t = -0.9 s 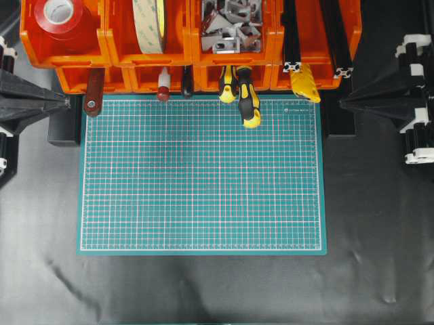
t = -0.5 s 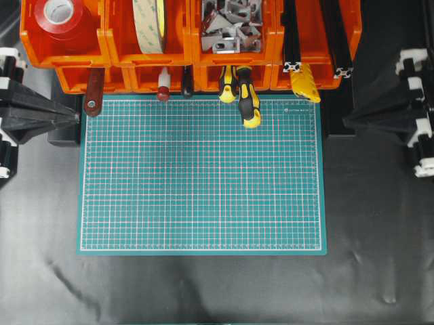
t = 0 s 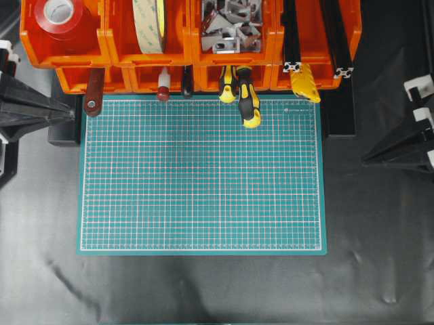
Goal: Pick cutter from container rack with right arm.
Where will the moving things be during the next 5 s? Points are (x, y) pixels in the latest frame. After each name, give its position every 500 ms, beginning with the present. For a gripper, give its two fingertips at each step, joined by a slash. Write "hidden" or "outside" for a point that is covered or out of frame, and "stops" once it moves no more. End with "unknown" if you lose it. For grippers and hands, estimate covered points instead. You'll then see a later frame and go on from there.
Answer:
yellow utility cutter: (301, 77) (301, 77) (301, 77) (301, 77) (301, 77) (301, 77) (301, 77) (301, 77) (301, 76) (301, 76) (307, 87)
robot's left gripper: (65, 116)/(64, 123) (51, 117)/(50, 123) (48, 119)/(47, 126) (46, 119)/(45, 125) (45, 118)/(44, 125) (41, 120)/(39, 127) (34, 120)/(33, 127) (29, 119)/(27, 126) (26, 118)/(25, 125) stops
robot's right gripper: (372, 168)/(369, 160) (348, 178)/(346, 169) (347, 168)/(349, 160) (334, 176)/(335, 169) (320, 178)/(327, 137) (309, 169)/(314, 135) (300, 156)/(309, 123) (292, 140)/(301, 109) (288, 133)/(296, 103) (289, 129)/(293, 112) (287, 145)/(292, 128)

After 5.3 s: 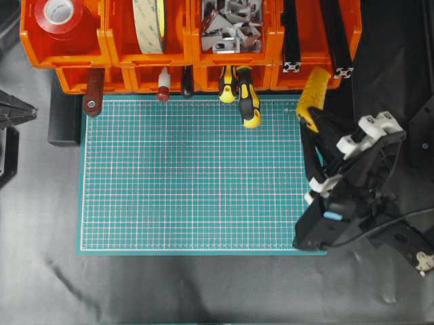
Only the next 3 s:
yellow utility cutter: (313, 97) (285, 158) (243, 222) (217, 214) (201, 182) (198, 174) (201, 175)
robot's left gripper: (20, 113)/(19, 120) (20, 114)/(18, 120) (12, 114)/(10, 121) (6, 114)/(3, 121) (11, 111)/(9, 117) (5, 93)/(4, 99) (5, 93)/(4, 99)
robot's right gripper: (289, 153)/(296, 136) (274, 215)/(279, 197) (240, 311)/(238, 291) (240, 276)/(231, 260) (215, 233)/(206, 217) (208, 224)/(199, 209) (224, 230)/(215, 215)

